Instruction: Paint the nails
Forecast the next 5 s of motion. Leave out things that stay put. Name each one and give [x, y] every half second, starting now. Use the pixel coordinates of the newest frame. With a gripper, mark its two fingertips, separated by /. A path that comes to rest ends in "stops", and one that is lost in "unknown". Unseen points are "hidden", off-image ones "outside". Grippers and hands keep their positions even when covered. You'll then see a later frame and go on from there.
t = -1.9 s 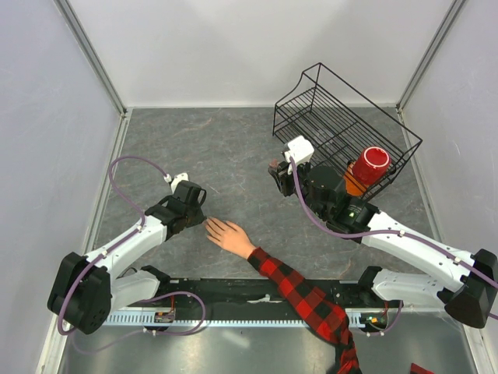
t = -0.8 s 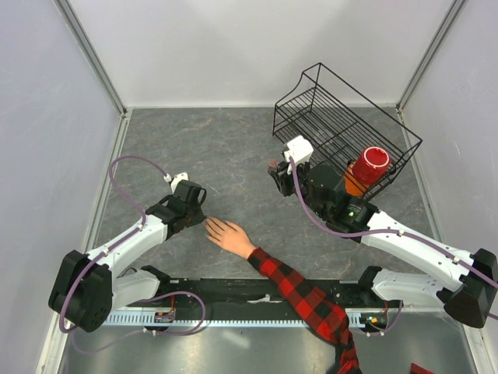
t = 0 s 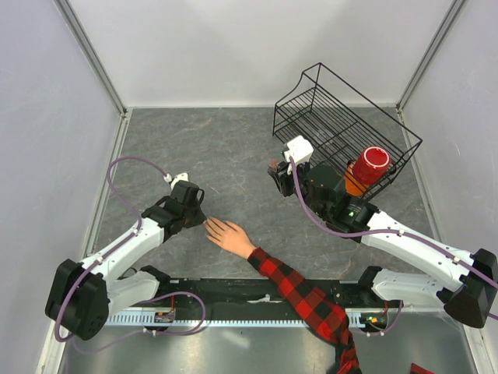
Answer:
white brush cap: [202, 221] [203, 221] [203, 220] [204, 219] [202, 215] [202, 218] [204, 219] [204, 219] [205, 219] [205, 218] [208, 197]

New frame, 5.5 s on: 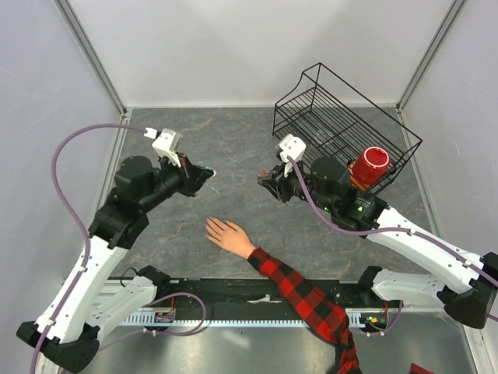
nail polish bottle: [264, 175] [261, 192] [259, 194] [258, 194] [258, 194] [258, 194] [262, 198] [266, 199] [268, 198] [265, 204] [262, 207]
white brush cap: [212, 172] [236, 172] [239, 174] [241, 177] [245, 180] [250, 184] [256, 190] [262, 190] [265, 188] [262, 193] [260, 195]
robot's left gripper: [212, 171]/[212, 171] [235, 170]/[235, 170] [239, 173]/[239, 173] [240, 175]/[240, 175] [244, 178]/[244, 178] [249, 182]/[249, 182] [256, 189]/[256, 189] [265, 195]/[265, 195] [268, 188]/[268, 188] [268, 195]/[268, 195] [263, 198]/[263, 198]
robot's right gripper: [260, 179]/[265, 174] [258, 197]/[260, 192] [256, 200]/[258, 194] [255, 199]/[258, 194] [255, 199]/[257, 194] [254, 199]/[257, 194] [256, 202]/[258, 197] [263, 208]/[265, 202] [263, 201]/[266, 196] [261, 207]/[263, 201] [256, 210]/[256, 204]

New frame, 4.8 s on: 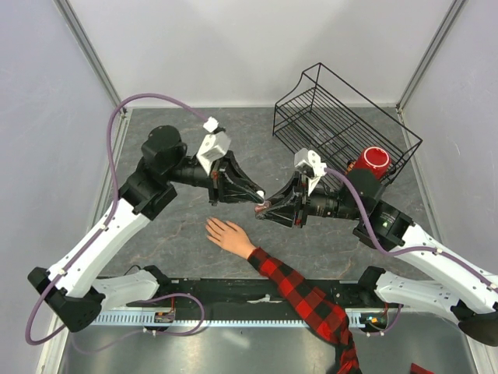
nail polish bottle: [262, 208] [263, 205] [265, 199] [267, 193] [267, 183] [261, 170] [264, 157] [264, 158] [263, 158] [261, 165] [255, 189]
white brush cap: [261, 196] [260, 193] [264, 186] [263, 180] [265, 171] [259, 157] [260, 144] [260, 146] [260, 146] [258, 153] [252, 177]
robot's left gripper: [264, 199]/[264, 199] [266, 194]/[266, 194] [269, 187]/[269, 187] [270, 183]/[269, 190] [263, 181]/[261, 201] [213, 148]/[226, 161] [249, 145]/[264, 150] [254, 136]/[267, 141] [259, 138]/[266, 140] [264, 142]/[264, 142] [258, 173]/[258, 173]
robot's right gripper: [257, 211]/[258, 205] [257, 209]/[257, 202] [259, 202]/[260, 196] [259, 197]/[260, 190] [261, 187]/[262, 179] [254, 172]/[257, 166] [255, 161]/[259, 156] [255, 161]/[260, 156] [255, 162]/[259, 157] [254, 162]/[259, 157] [249, 193]/[250, 186]

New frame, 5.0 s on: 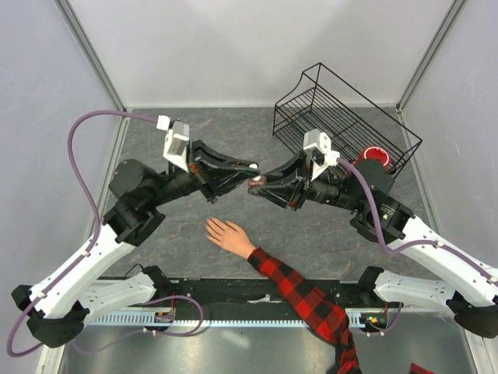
nail polish bottle: [258, 183] [255, 190] [257, 179] [262, 148] [265, 146] [265, 146] [260, 172] [257, 193] [260, 175] [263, 148] [266, 144]
white brush cap: [254, 171] [252, 179] [254, 168] [257, 137] [260, 134] [261, 134] [257, 160] [255, 181] [257, 164] [259, 136] [261, 132]
robot's left gripper: [260, 167]/[260, 167] [257, 189]/[257, 189] [247, 161]/[244, 183] [243, 133]/[252, 141] [254, 130]/[263, 134] [263, 131]/[267, 133] [269, 162]/[269, 162] [256, 182]/[253, 186] [240, 152]/[235, 172] [251, 138]/[259, 149] [255, 133]/[263, 136]
robot's right gripper: [251, 187]/[252, 180] [250, 208]/[248, 200] [249, 185]/[251, 177] [255, 151]/[260, 146] [258, 147]/[264, 143] [258, 147]/[263, 143] [257, 174]/[260, 168] [247, 203]/[246, 196] [254, 184]/[255, 177] [256, 148]/[261, 144] [260, 145]/[265, 141]

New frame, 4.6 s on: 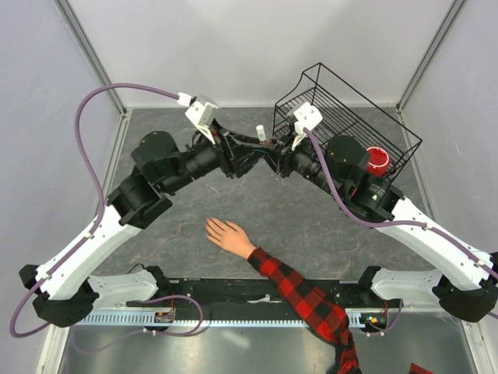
nail polish bottle: [265, 144] [267, 144] [268, 145] [264, 173] [263, 186] [264, 162] [263, 146] [264, 146] [267, 155] [266, 178] [262, 166]
white brush cap: [261, 132] [262, 132] [263, 132] [261, 160] [261, 174] [262, 150] [259, 135] [259, 135] [265, 142] [264, 165] [259, 155]
robot's left gripper: [260, 140]/[268, 147] [255, 132]/[263, 135] [264, 132]/[268, 134] [268, 162]/[268, 162] [261, 180]/[259, 185] [228, 154]/[230, 182] [250, 129]/[258, 135] [256, 129]/[266, 135] [270, 133]/[270, 133] [267, 179]/[267, 179] [252, 139]/[256, 168]
robot's right gripper: [258, 146]/[263, 142] [260, 146]/[265, 141] [259, 146]/[264, 142] [259, 176]/[261, 169] [253, 198]/[253, 190] [261, 165]/[264, 158] [257, 150]/[262, 146] [257, 149]/[262, 145] [258, 150]/[263, 145] [253, 198]/[252, 190] [254, 169]/[257, 162]

